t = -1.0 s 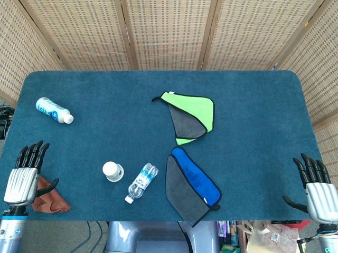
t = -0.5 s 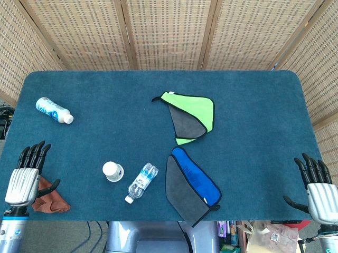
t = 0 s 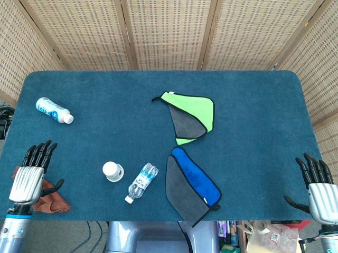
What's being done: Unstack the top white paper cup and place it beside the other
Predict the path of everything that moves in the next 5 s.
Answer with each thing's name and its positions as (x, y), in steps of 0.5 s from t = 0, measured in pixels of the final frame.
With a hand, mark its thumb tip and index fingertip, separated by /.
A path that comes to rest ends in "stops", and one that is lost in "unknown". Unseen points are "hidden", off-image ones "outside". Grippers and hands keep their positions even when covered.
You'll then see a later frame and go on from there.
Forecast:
left robot hand: (63, 180)/(57, 144) (79, 176)/(84, 144) (92, 175)/(99, 151) (102, 178)/(111, 154) (104, 179)/(112, 157) (105, 178)/(111, 158) (106, 177)/(111, 160) (106, 177)/(111, 160) (106, 176)/(111, 161) (106, 176)/(110, 162) (105, 172)/(108, 157)

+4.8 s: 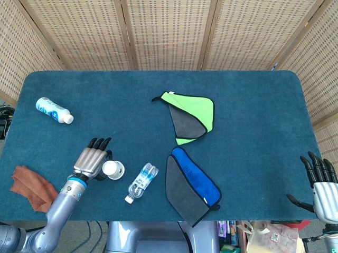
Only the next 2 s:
white paper cup: (114, 170) (110, 162) (93, 147) (80, 154) (90, 162)
left robot hand: (106, 175)/(110, 161) (103, 168)/(106, 152) (86, 154)/(87, 137) (72, 160)/(74, 144) (82, 167)/(84, 151)

